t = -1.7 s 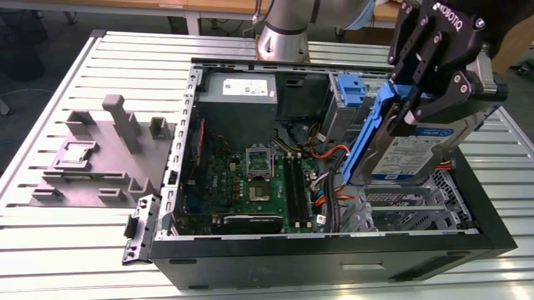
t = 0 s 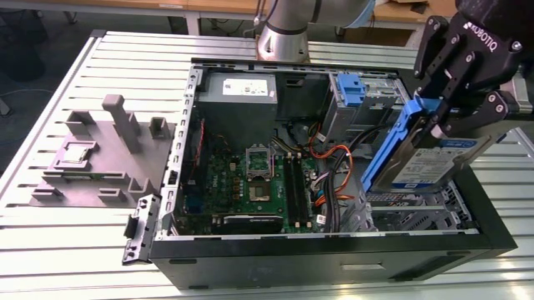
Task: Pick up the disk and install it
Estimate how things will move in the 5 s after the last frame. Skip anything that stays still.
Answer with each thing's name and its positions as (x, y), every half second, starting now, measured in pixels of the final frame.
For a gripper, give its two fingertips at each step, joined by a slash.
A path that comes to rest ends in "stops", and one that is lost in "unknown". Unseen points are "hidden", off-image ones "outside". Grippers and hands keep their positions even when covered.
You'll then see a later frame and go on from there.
hard disk in blue caddy: (428, 151) (429, 154) (430, 157) (431, 159) stops
black Robotiq gripper: (414, 131)/(423, 146) (414, 135)/(424, 150) (415, 139)/(424, 154) (415, 142)/(424, 157) (415, 144)/(423, 158) (415, 144)/(423, 158) (416, 142)/(425, 157) (417, 142)/(426, 157) (418, 143)/(426, 158) stops

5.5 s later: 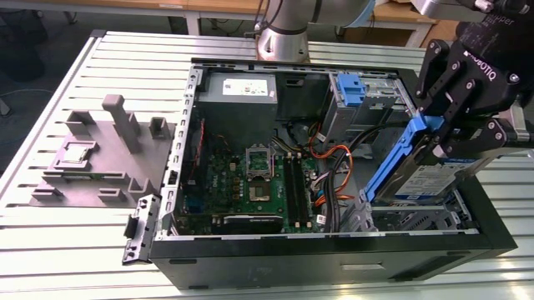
hard disk in blue caddy: (432, 163) (421, 176) (411, 188) (400, 201) (391, 211) stops
black Robotiq gripper: (416, 148)/(424, 163) (413, 147)/(423, 166) (411, 146)/(422, 169) (408, 144)/(421, 173) (406, 146)/(419, 175) (404, 158)/(412, 173) (403, 166)/(406, 172) (400, 170)/(403, 175) (398, 174)/(400, 179) (395, 178)/(397, 183) (395, 178)/(397, 183)

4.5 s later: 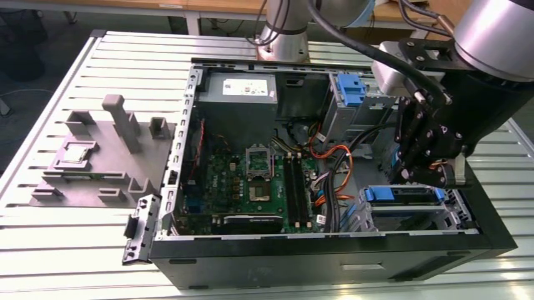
black Robotiq gripper: (395, 178)/(397, 183) (395, 178)/(397, 183) (395, 178)/(397, 183) (395, 178)/(397, 183) (396, 179)/(398, 184) (398, 179)/(402, 184) (406, 179)/(409, 184) (413, 179)/(417, 184) stops

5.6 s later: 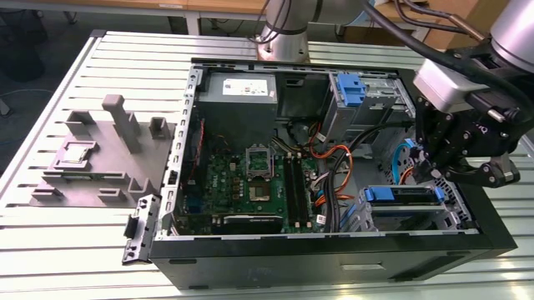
black Robotiq gripper: (418, 178)/(422, 182) (422, 175)/(427, 180) (425, 173)/(430, 177) (427, 170)/(432, 174) (429, 166)/(434, 171) (430, 166)/(435, 170) (432, 167)/(437, 171) stops

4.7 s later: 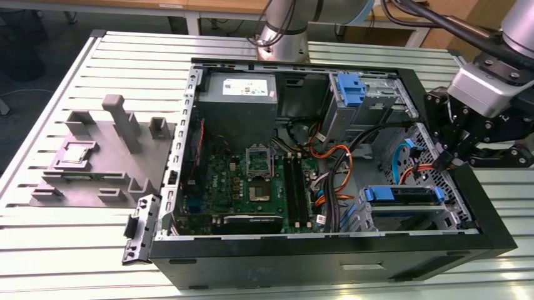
black Robotiq gripper: (435, 167)/(440, 170) (434, 165)/(441, 170) (433, 164)/(443, 169) (432, 162)/(445, 169) (431, 161)/(446, 168) (430, 160)/(449, 169) (431, 160)/(451, 169) (433, 160)/(453, 168) stops

